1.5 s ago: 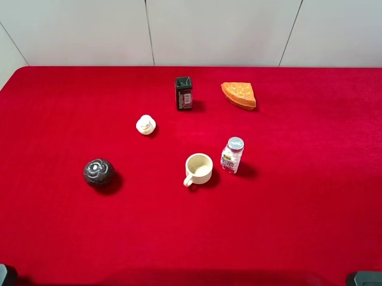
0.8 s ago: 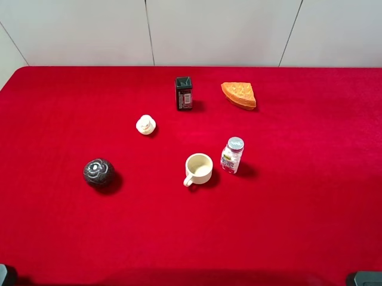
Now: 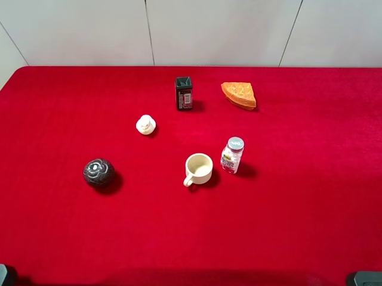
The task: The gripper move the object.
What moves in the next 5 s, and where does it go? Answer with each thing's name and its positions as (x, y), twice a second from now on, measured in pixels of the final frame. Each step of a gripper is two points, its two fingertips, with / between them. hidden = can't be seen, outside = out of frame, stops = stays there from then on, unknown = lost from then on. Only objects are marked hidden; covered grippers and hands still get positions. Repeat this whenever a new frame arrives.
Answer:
black robot gripper: outside outside (212, 48)/(260, 17) (173, 55)/(218, 21) (135, 70)/(177, 36) (122, 94)/(159, 62) (121, 116)/(154, 86) (120, 127)/(153, 99) (121, 133)/(152, 106) (127, 134)/(157, 108) (133, 136)/(160, 113)

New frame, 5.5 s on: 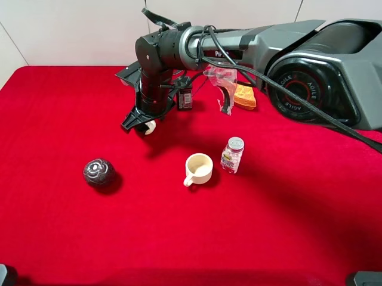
small white duck figurine: (146, 125) (148, 123) (149, 121) (146, 108) (140, 86) (162, 55) (194, 39) (230, 32) (256, 46) (266, 63) (274, 70)
black robot gripper: (140, 135)/(161, 117) (144, 133)/(157, 118) (145, 131)/(157, 117) (141, 119)/(154, 104) (132, 98)/(147, 82) (152, 66)/(168, 52) (184, 49)/(200, 39) (219, 41)/(237, 34) (246, 54)/(262, 49) (256, 71)/(272, 65) (264, 77)/(279, 73)

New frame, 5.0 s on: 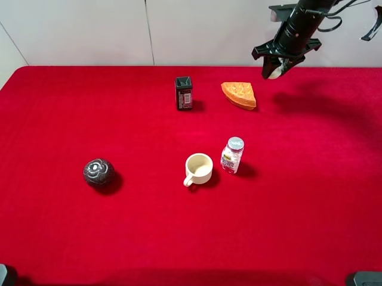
small white duck figurine: (275, 71) (277, 81) (277, 91) (276, 93) (273, 95) stops
black robot gripper: (264, 78)/(280, 73) (268, 88)/(283, 83) (268, 97)/(283, 93) (267, 99)/(282, 95) (262, 100)/(290, 94) (265, 92)/(299, 85) (276, 74)/(313, 67) (289, 53)/(330, 47) (301, 33)/(347, 27) outside outside

